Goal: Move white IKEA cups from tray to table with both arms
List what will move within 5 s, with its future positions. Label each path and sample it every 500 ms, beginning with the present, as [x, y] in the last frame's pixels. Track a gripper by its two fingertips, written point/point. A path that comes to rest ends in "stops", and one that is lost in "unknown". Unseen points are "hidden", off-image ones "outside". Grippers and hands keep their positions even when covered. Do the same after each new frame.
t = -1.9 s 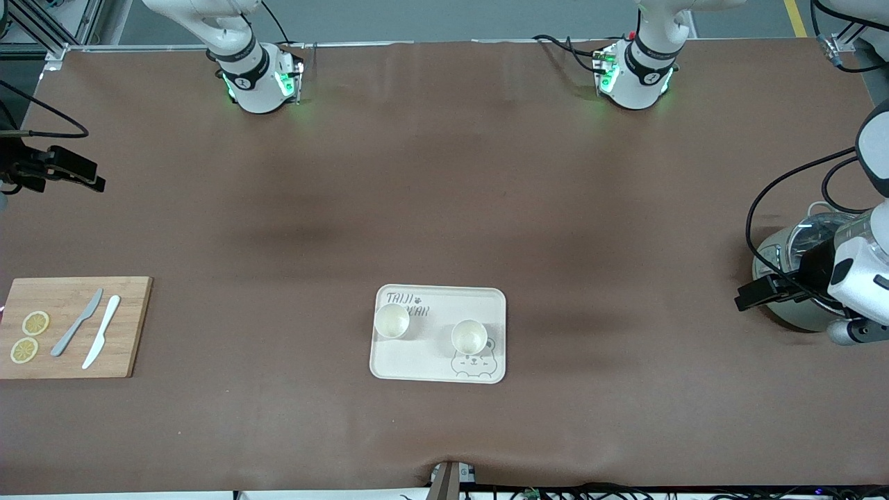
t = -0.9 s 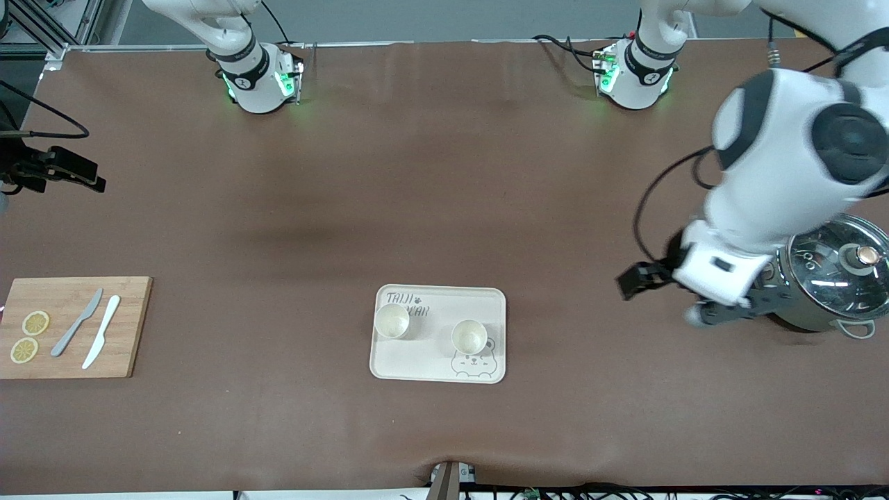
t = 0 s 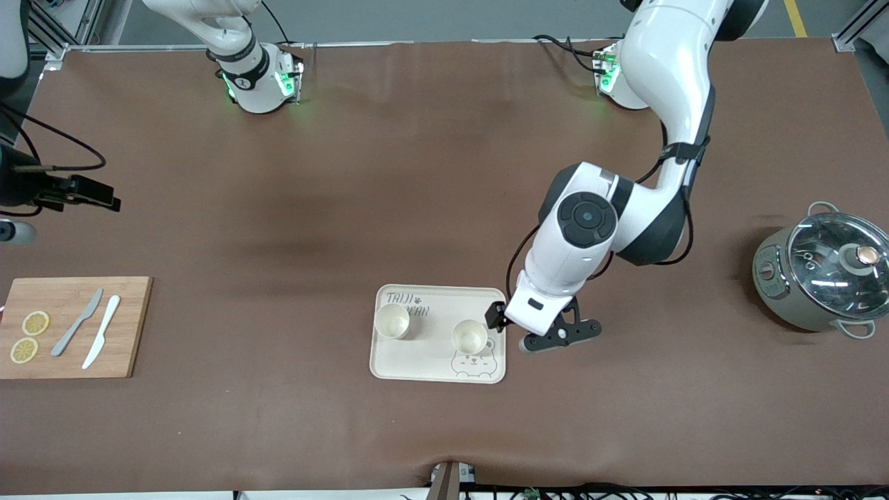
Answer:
robot's left gripper: [497, 328]/[541, 319] [478, 331]/[518, 324] [471, 331]/[510, 325] [471, 335]/[510, 329] [473, 338]/[511, 332] [473, 339]/[511, 333] [475, 340]/[511, 335] [478, 340]/[498, 337] [471, 335]/[490, 333] [478, 338]/[489, 337] [483, 338]/[485, 338]
robot's right gripper: [66, 206]/[118, 206] [84, 223]/[133, 223] [82, 236]/[129, 238] [99, 240]/[145, 242] [147, 233]/[188, 244] [168, 237]/[206, 252] [198, 238]/[234, 257] [216, 245]/[249, 268] [233, 257]/[264, 282] [265, 272]/[291, 301] [289, 285]/[313, 315]

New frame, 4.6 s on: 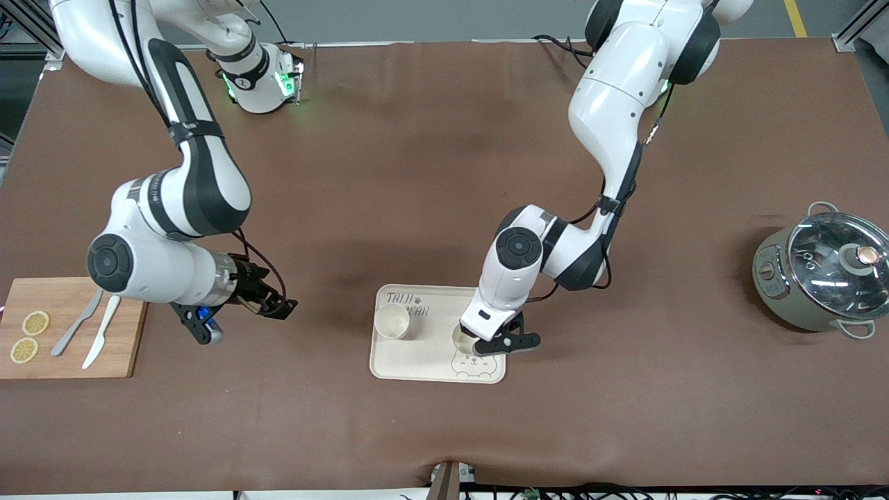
white cup: [393, 321] [393, 321] [393, 321] [393, 321] [393, 321] [393, 321] [393, 321] [388, 321] [369, 319] [335, 313] [295, 307]
white cup: [469, 336] [470, 336] [474, 332] [476, 329] [620, 268] [660, 271] [691, 289] [691, 312] [677, 320] [661, 321] [650, 322]
robot's left gripper: [480, 338]/[488, 337] [483, 338]/[485, 338] [485, 335]/[487, 335] [507, 307]/[509, 306] [593, 275]/[594, 275] [693, 275]/[695, 276] [721, 291]/[723, 291] [711, 320]/[713, 320] [693, 324]/[695, 324] [674, 327]/[676, 327] [665, 328]/[666, 328]
robot's right gripper: [267, 274]/[293, 304] [292, 286]/[316, 316] [324, 296]/[346, 327] [347, 298]/[368, 329] [376, 293]/[396, 319] [385, 302]/[392, 311] [385, 309]/[385, 309] [383, 310]/[383, 311] [364, 310]/[365, 310] [324, 299]/[325, 299] [279, 295]/[280, 295]

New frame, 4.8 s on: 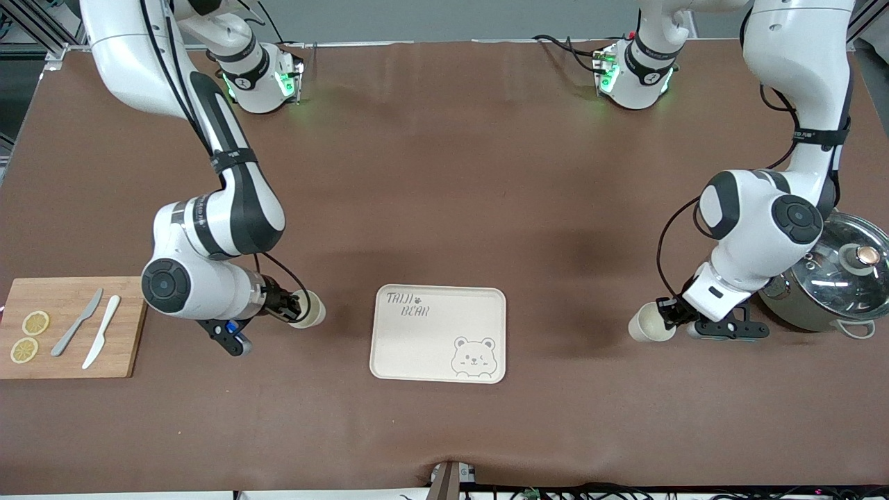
white cup: [307, 310] [273, 301] [238, 292] [214, 286] [209, 285] [196, 283] stops
robot's left gripper: [667, 327]/[669, 327] [659, 324]/[661, 324] [651, 322]/[653, 322] [650, 323]/[652, 323] [649, 324]/[651, 324] [640, 324]/[661, 325] [640, 326]/[680, 328] [677, 279]/[724, 282] [709, 252]/[759, 254] [721, 236]/[774, 236] [721, 234]/[774, 234]
robot's right gripper: [294, 298]/[295, 299] [242, 286]/[243, 286] [213, 284]/[214, 284] [195, 280]/[196, 280] [193, 280]/[194, 281] [182, 280]/[182, 280] [180, 279]/[185, 280] [168, 266]/[197, 272] [147, 252]/[184, 260] [109, 245]/[151, 254] [74, 238]/[120, 246]

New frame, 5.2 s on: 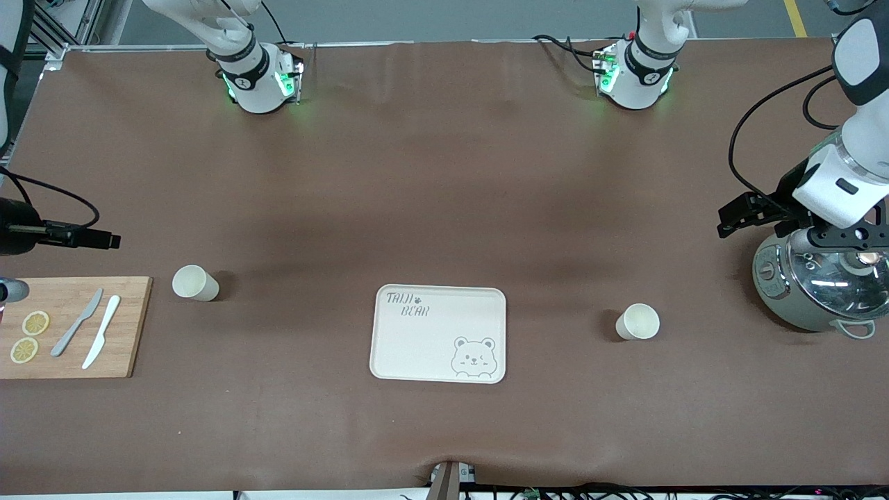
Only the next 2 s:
robot's right gripper: [69, 235]/[118, 242] [47, 199]/[100, 205] [44, 166]/[98, 174] [57, 167]/[108, 176] [60, 165]/[111, 175]

